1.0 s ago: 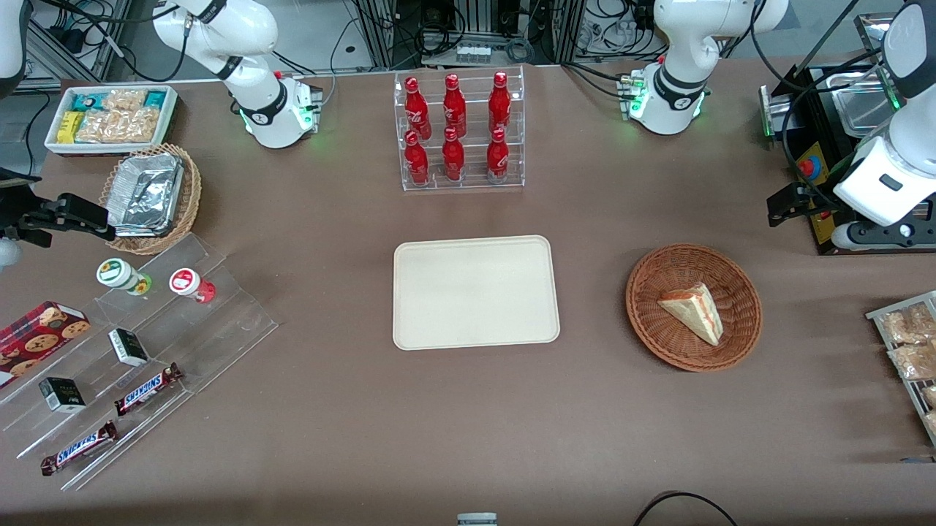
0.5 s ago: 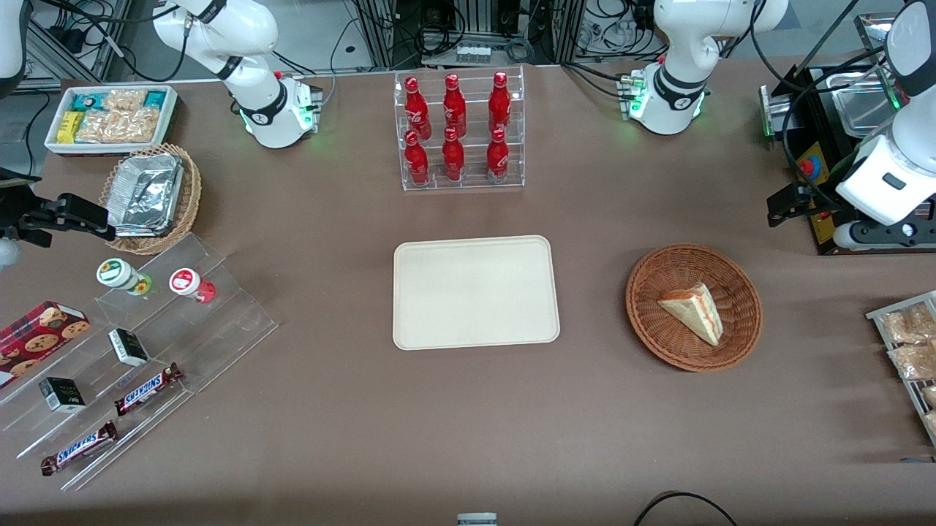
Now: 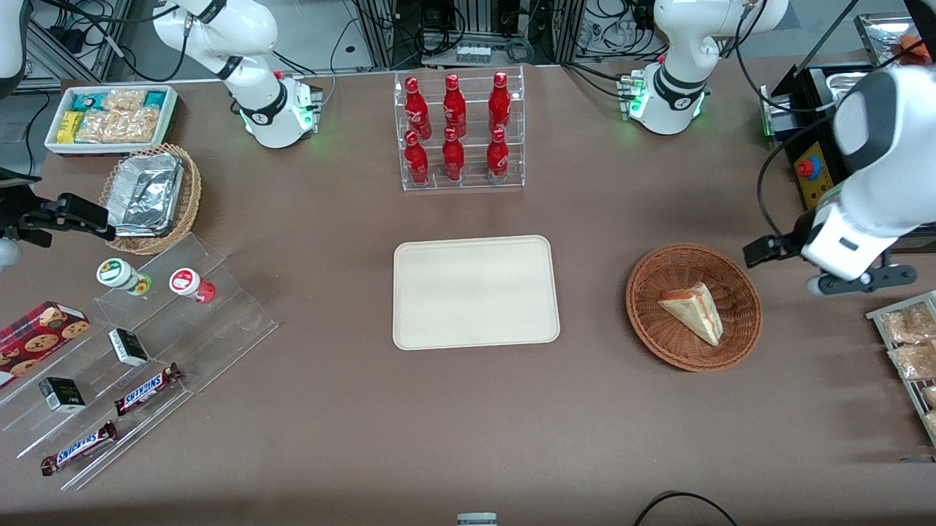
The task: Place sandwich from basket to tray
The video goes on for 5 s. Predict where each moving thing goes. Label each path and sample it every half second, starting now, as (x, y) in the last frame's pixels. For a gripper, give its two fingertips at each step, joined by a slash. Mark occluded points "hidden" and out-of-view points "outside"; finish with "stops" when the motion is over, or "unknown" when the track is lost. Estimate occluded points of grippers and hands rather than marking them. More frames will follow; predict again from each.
triangular sandwich: (695, 311) (695, 311) (695, 312) (695, 312) (695, 313) (682, 315) (618, 309) (553, 303) (490, 305) (471, 299) (466, 291)
gripper: (749, 264)/(799, 255) (718, 293)/(754, 270) (697, 306)/(728, 281) (689, 309)/(719, 285) (682, 306)/(705, 287) (691, 303)/(699, 297) (677, 278)/(684, 274) (557, 266)/(564, 264) (480, 279)/(487, 278) (467, 272)/(474, 272) (461, 270)/(471, 270)

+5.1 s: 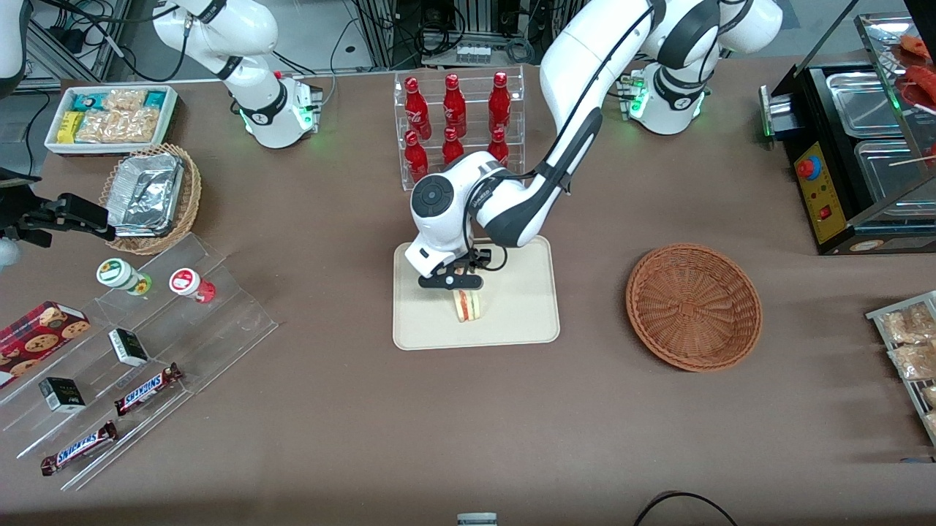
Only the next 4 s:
gripper: (458, 271)/(473, 271) (470, 292)/(514, 280) (574, 287)/(622, 268) (670, 278)/(722, 263) (740, 260)/(796, 250) (753, 240)/(810, 235) (751, 218)/(808, 218) (755, 203)/(813, 204) (771, 208)/(833, 207)

